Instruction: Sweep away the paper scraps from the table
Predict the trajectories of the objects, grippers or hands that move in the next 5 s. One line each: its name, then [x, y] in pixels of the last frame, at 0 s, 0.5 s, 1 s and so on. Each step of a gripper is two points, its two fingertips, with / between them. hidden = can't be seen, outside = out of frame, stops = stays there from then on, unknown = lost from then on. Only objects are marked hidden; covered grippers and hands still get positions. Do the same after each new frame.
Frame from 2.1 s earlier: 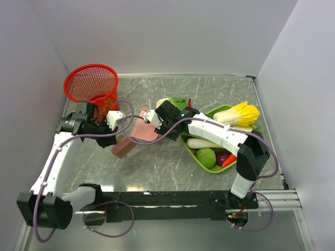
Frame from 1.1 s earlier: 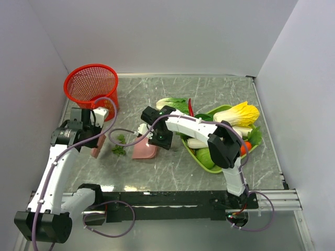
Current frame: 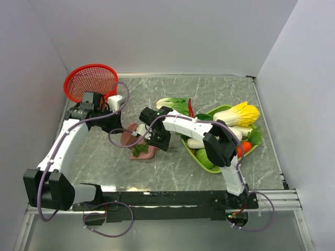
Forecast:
pink dustpan: [144, 148] [143, 147] [140, 133] [139, 108] [135, 81] [132, 62] [127, 52] [119, 48] [114, 49] [115, 56] [129, 54]
pink hand brush: [127, 134] [115, 117] [105, 110] [101, 114] [100, 127] [106, 149] [110, 157] [112, 157] [115, 157] [117, 156] [117, 149]
green paper scraps: [140, 150] [137, 147] [140, 134] [143, 113] [138, 87] [134, 71] [127, 62] [122, 56] hidden hidden hidden
robot's left gripper: [123, 131]/[123, 131] [109, 119]/[110, 119] [99, 114]/[99, 114] [95, 115]/[96, 115] [96, 135]/[96, 136] [103, 157]/[103, 158] [106, 156]/[106, 156] [107, 156]/[107, 156] [109, 156]/[109, 156] [110, 154]/[110, 154] [110, 149]/[111, 149]
robot's right gripper: [166, 150]/[166, 146] [164, 151]/[165, 147] [165, 145]/[167, 141] [161, 134]/[163, 130] [153, 95]/[156, 91] [152, 86]/[155, 82] [143, 75]/[147, 72] [142, 67]/[145, 63] [121, 68]/[121, 63] [139, 63]/[140, 59] [150, 69]/[152, 65]

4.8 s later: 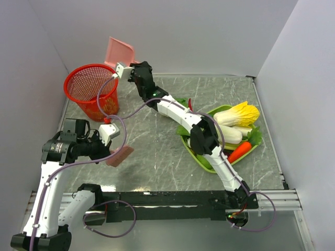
pink dustpan: [120, 54] [140, 55] [142, 108] [145, 144] [149, 152] [152, 155] stops
pink hand brush: [117, 155] [116, 142] [112, 142] [112, 145] [114, 148] [116, 150] [119, 146] [124, 144] stops
robot's left gripper: [110, 153]/[111, 154] [109, 141]/[109, 141] [106, 138]/[106, 138] [107, 142]/[108, 142] [109, 143]/[110, 143] [111, 145]/[111, 145] [111, 140]/[111, 140] [115, 137]/[116, 137] stops
robot's right gripper: [143, 66]/[145, 62] [158, 76]/[161, 72] [166, 126]/[166, 121] [168, 152]/[168, 148] [172, 156]/[172, 152] [172, 159]/[173, 152] [164, 137]/[170, 126] [165, 127]/[174, 114] [166, 122]/[176, 108] stops

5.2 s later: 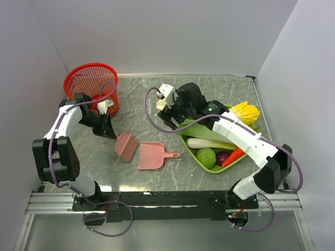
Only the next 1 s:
robot's left gripper: [116, 138]/[116, 138] [106, 139]/[115, 140] [92, 123]/[107, 128]
robot's right gripper: [165, 123]/[174, 109] [164, 122]/[173, 108] [169, 112]/[184, 99]

